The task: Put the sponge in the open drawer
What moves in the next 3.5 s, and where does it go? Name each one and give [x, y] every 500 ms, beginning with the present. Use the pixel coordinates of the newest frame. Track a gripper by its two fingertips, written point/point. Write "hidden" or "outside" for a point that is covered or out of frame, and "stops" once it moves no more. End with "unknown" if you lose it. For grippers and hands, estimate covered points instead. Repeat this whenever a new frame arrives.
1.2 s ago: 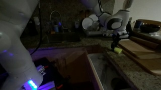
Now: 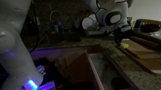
yellow sponge: [124, 46] [122, 47] [111, 49] [110, 50] [108, 52] [102, 56] [103, 59] [99, 64]
gripper: [119, 46]/[120, 45] [117, 48]/[118, 47] [105, 50]/[106, 49] [105, 50]/[106, 49] [106, 51]/[107, 51] [96, 57]/[97, 56] [101, 58]/[102, 58] [95, 63]/[99, 59]

